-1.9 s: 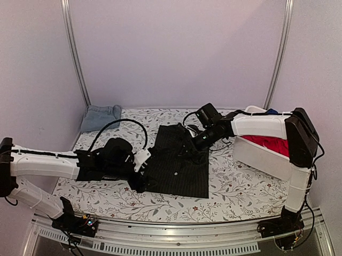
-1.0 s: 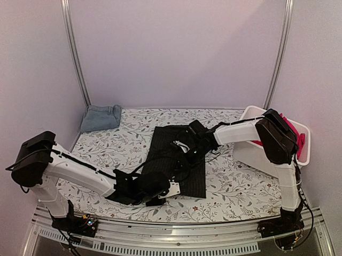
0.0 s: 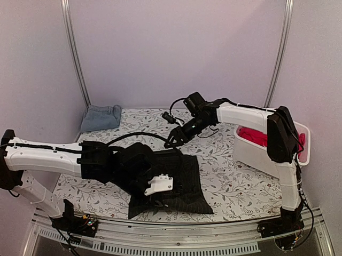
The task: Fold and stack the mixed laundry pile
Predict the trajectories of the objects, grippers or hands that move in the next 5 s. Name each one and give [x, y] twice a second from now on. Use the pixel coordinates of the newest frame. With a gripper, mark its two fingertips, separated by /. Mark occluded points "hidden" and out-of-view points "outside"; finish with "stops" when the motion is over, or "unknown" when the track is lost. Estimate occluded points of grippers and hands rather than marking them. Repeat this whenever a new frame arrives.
dark pinstriped button-up shirt: [169, 183] [168, 181] [168, 180] [169, 178] [169, 170] [169, 168] [168, 169] [168, 169] [168, 169] [168, 169] [165, 168]
robot's left gripper: [162, 205]/[162, 205] [159, 175]/[159, 176] [159, 171]/[159, 171] [162, 161]/[162, 162] [161, 148]/[161, 150] [160, 148]/[161, 151] [142, 124]/[148, 128] [132, 150]/[138, 148] [138, 151]/[142, 149] [141, 151]/[141, 151] [139, 153]/[139, 153]
robot's right gripper: [165, 148]/[170, 145] [166, 169]/[170, 167] [168, 166]/[173, 163] [170, 152]/[175, 151] [169, 158]/[174, 157] [184, 132]/[193, 132] [191, 125]/[199, 126] [190, 142]/[198, 143] [189, 153]/[200, 152] [191, 152]/[196, 152] [194, 149]/[194, 149]

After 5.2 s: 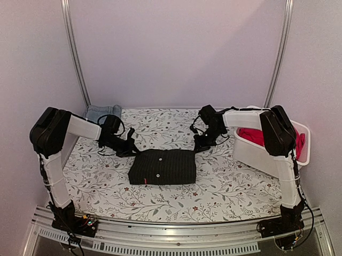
dark pinstriped button-up shirt: [163, 167] [162, 166] [162, 166] [162, 166] [165, 162] [166, 159] stops
robot's left gripper: [139, 153]/[139, 153] [139, 152]/[139, 152] [139, 152]/[139, 152] [139, 152]/[139, 152] [139, 150]/[139, 150] [129, 141]/[138, 139] [121, 99]/[132, 96] [157, 153]/[165, 146] [152, 168]/[160, 158] [155, 144]/[163, 135] [152, 152]/[161, 142]
robot's right gripper: [195, 152]/[195, 152] [191, 142]/[199, 142] [190, 151]/[197, 153] [191, 155]/[191, 155] [194, 146]/[194, 146] [186, 138]/[197, 136] [189, 89]/[201, 89] [163, 148]/[171, 154] [171, 161]/[180, 168] [169, 140]/[177, 147] [164, 145]/[175, 151]

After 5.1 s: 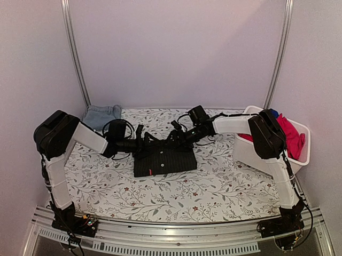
robot's left gripper: [151, 152]/[159, 142] [149, 137]/[157, 128] [141, 143]/[149, 133] [149, 150]/[156, 146] [141, 165]/[150, 160] [159, 140]/[172, 150] [186, 166]/[189, 174] [178, 170]/[178, 170] [178, 159]/[178, 159] [179, 157]/[179, 157] [179, 156]/[179, 156]
robot's right gripper: [164, 146]/[175, 151] [164, 131]/[174, 136] [166, 138]/[176, 143] [167, 148]/[174, 153] [173, 169]/[180, 175] [186, 133]/[196, 141] [194, 135]/[206, 144] [192, 136]/[205, 145] [181, 141]/[193, 154] [178, 139]/[188, 154] [176, 145]/[183, 157]

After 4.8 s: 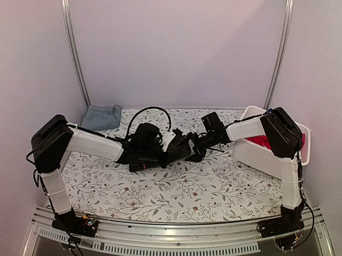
dark pinstriped button-up shirt: [161, 154] [161, 155] [163, 152] [181, 142] [211, 128] [196, 141] [180, 159] [167, 171] [166, 171] [166, 171] [161, 182]
robot's left gripper: [179, 156]/[179, 156] [179, 157]/[179, 157] [160, 139]/[171, 147] [138, 139]/[154, 142] [127, 139]/[145, 143] [117, 145]/[136, 146] [102, 152]/[121, 148] [101, 159]/[115, 147] [124, 166]/[133, 160] [136, 170]/[139, 169] [123, 151]/[129, 149]
robot's right gripper: [177, 146]/[185, 159] [176, 147]/[180, 154] [177, 141]/[177, 141] [194, 131]/[194, 131] [217, 110]/[217, 110] [177, 147]/[177, 147] [163, 165]/[163, 165] [134, 186]/[144, 175] [163, 132]/[173, 130] [172, 171]/[179, 169] [160, 176]/[170, 174]

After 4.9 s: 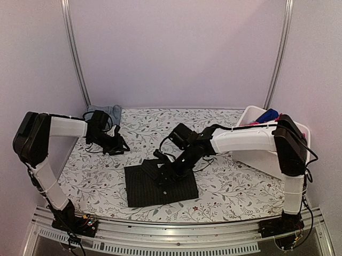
dark pinstriped button-up shirt: [161, 182] [161, 182] [161, 182] [160, 181] [159, 180] [158, 179] [155, 176] [155, 170] stops
robot's left gripper: [124, 153]/[130, 150] [125, 165]/[131, 163] [128, 174]/[135, 172] [128, 173]/[134, 172] [133, 172]/[133, 172] [126, 165]/[126, 165] [126, 166]/[126, 166] [121, 154]/[128, 152] [106, 162]/[116, 152] [101, 164]/[110, 151] [101, 166]/[110, 152]
robot's right gripper: [158, 185]/[168, 183] [183, 159]/[193, 158] [185, 170]/[195, 167] [184, 167]/[190, 166] [186, 164]/[186, 163] [186, 159]/[186, 159] [184, 160]/[184, 160] [182, 147]/[190, 146] [157, 137]/[164, 135] [122, 181]/[127, 176] [128, 190]/[132, 182]

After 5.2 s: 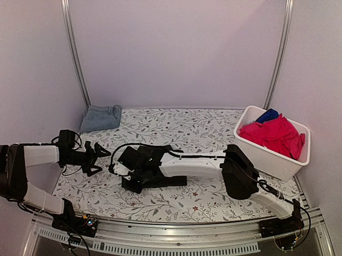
dark pinstriped button-up shirt: [154, 167] [157, 165] [159, 162] [158, 161] [158, 155] [154, 139] [137, 117] [121, 107] [107, 103] [101, 107] [98, 114]
robot's left gripper: [102, 168]/[110, 154] [105, 171]/[112, 155] [115, 169]/[121, 152] [132, 165]/[138, 151] [142, 156]/[142, 156] [140, 135]/[140, 135] [127, 107]/[127, 107] [106, 104]/[107, 104] [99, 94]/[100, 94] [91, 102]/[91, 102] [79, 109]/[92, 108]
robot's right gripper: [129, 188]/[131, 183] [133, 177]/[134, 176] [132, 167]/[132, 167] [131, 167]/[131, 167] [133, 172]/[138, 164] [164, 139]/[179, 127] [177, 142]/[192, 130] [166, 134]/[181, 124] [166, 134]/[180, 123] stops

